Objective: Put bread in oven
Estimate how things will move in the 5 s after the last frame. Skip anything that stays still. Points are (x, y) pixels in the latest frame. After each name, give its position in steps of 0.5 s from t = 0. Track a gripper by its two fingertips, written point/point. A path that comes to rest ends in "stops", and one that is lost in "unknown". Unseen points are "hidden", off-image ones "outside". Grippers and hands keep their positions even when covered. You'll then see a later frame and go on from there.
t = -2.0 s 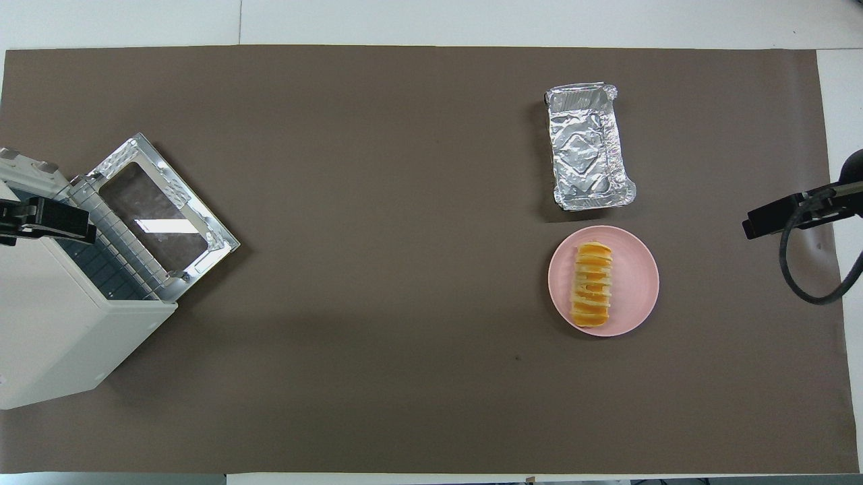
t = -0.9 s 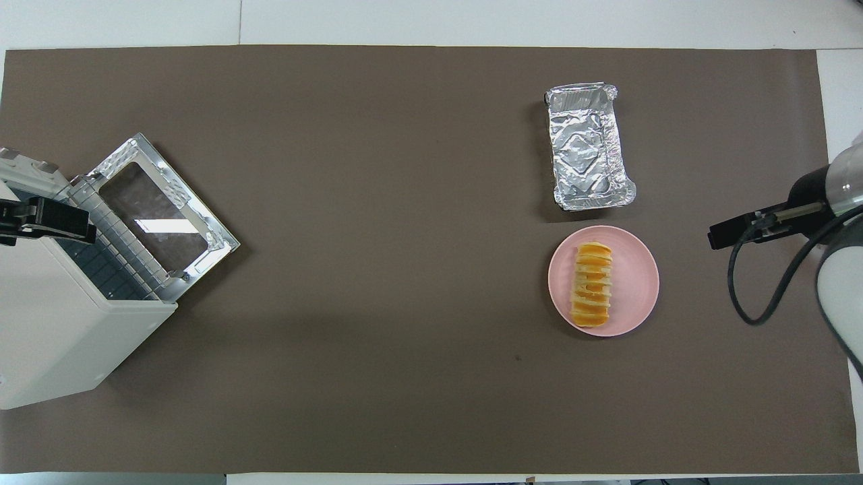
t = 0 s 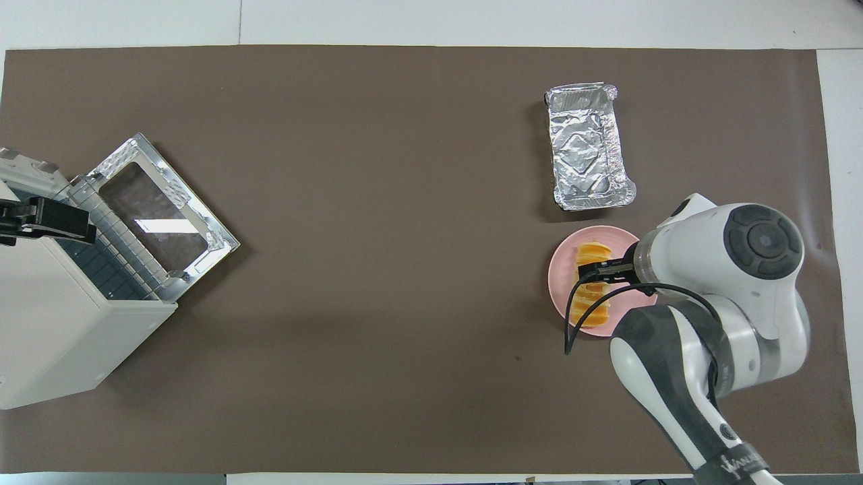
ridged golden bread loaf: (592, 284) (592, 284) (592, 284) (592, 284) (591, 277) (608, 218) (609, 173) (590, 140) (581, 132) stops
robot's right gripper: (643, 270)/(590, 275) (619, 274)/(571, 278) (617, 277)/(571, 281) (608, 275)/(574, 278) (596, 267)/(588, 268) (613, 213)/(607, 213) (616, 163)/(610, 164) (595, 131)/(590, 132) (582, 121)/(577, 122) (595, 122)/(569, 128) (636, 113)/(589, 124)

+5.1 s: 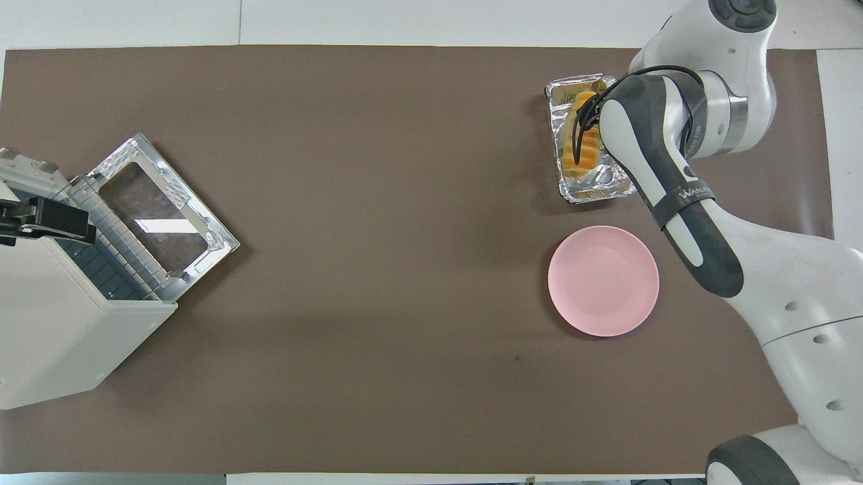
ridged golden bread loaf: (583, 135) (583, 135) (587, 135) (587, 134) (557, 131) (472, 157) (390, 204) (377, 238) (383, 243) stops
aluminium foil tray: (589, 139) (589, 139) (593, 139) (590, 139) (562, 136) (474, 163) (386, 213) (373, 247) (380, 252) stops
robot's left gripper: (88, 233)/(13, 236) (88, 233)/(13, 236) (91, 234)/(17, 236) (90, 234)/(16, 236) (90, 234)/(16, 236) (89, 234)/(14, 236) (84, 232)/(10, 235) (95, 221)/(23, 225) (98, 218)/(26, 221) (139, 204)/(71, 205) (286, 191)/(227, 197)
robot's right gripper: (642, 110)/(595, 123) (646, 122)/(606, 136) (627, 138)/(617, 142) (621, 139)/(620, 139) (610, 138)/(609, 138) (497, 169)/(496, 169) (417, 227)/(416, 227) (409, 254)/(409, 254) (425, 257)/(400, 256) (484, 223)/(430, 213) (592, 178)/(534, 176)

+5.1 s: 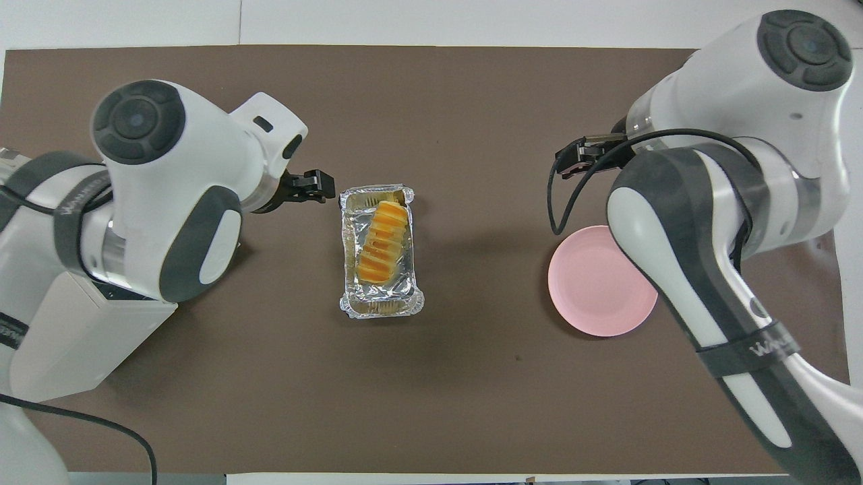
ridged golden bread loaf: (383, 243) (383, 243) (383, 243) (383, 243) (383, 243) (379, 241) (348, 230) (275, 206) (168, 198) (131, 206) (111, 212)
aluminium foil tray: (380, 252) (380, 252) (380, 252) (380, 252) (380, 252) (377, 250) (345, 240) (274, 215) (169, 206) (132, 211) (113, 217)
robot's left gripper: (324, 194)/(267, 201) (416, 229)/(363, 235) (449, 241)/(400, 246) (447, 251)/(399, 255) (442, 255)/(401, 258) (417, 260)/(415, 261) (380, 255)/(380, 255) (295, 204)/(294, 204) (203, 190)/(202, 191) (181, 200)/(180, 200) (161, 204)/(160, 204)
robot's right gripper: (625, 170)/(567, 172) (725, 167)/(664, 177) (789, 204)/(723, 221) (821, 208)/(750, 226) (840, 203)/(766, 222) (841, 215)/(764, 229) stops

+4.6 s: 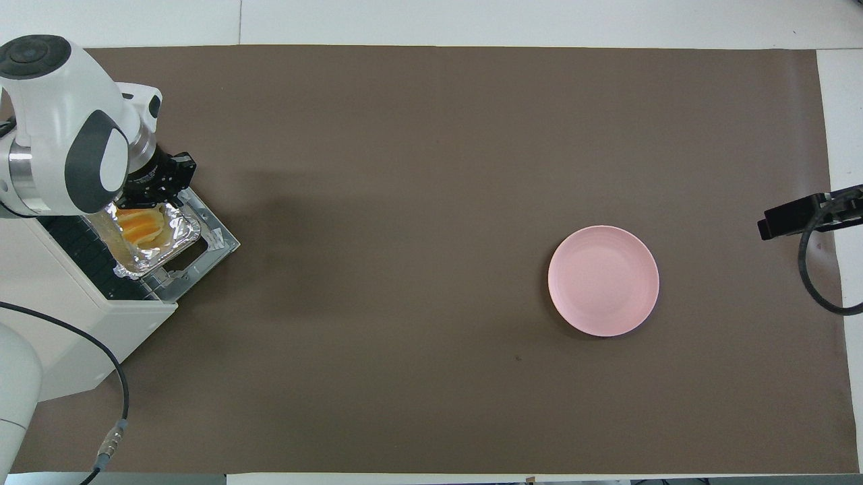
ridged golden bread loaf: (128, 207) (108, 212) (86, 222) (80, 228) (84, 233) (88, 238) stops
aluminium foil tray: (129, 213) (109, 218) (88, 225) (82, 230) (85, 234) stops
robot's left gripper: (177, 200)/(176, 201) (157, 205)/(156, 205) (135, 210)/(134, 210) (126, 215)/(125, 216) (131, 223)/(130, 224) (131, 230)/(130, 230) (135, 229)/(123, 236) (144, 202)/(95, 234) (125, 192)/(72, 226) (54, 168)/outside outside

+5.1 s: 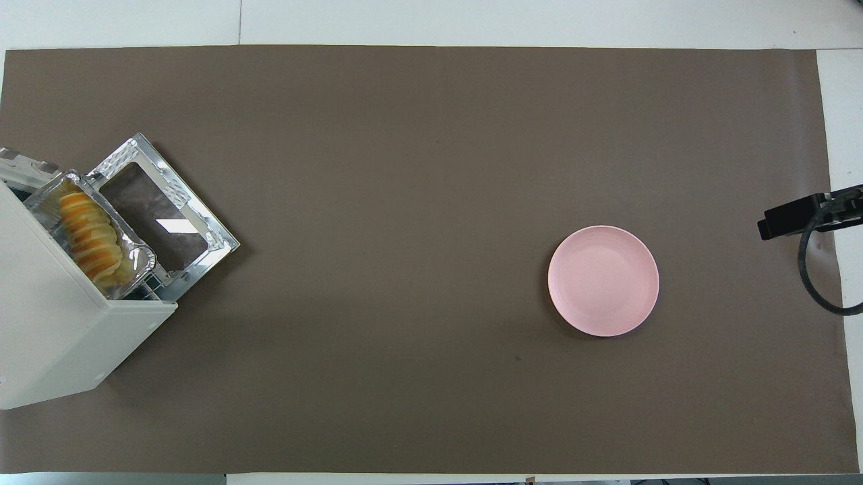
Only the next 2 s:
robot's left gripper: outside (12, 191)/outside (18, 193)/outside (41, 209)/outside (67, 221)/outside

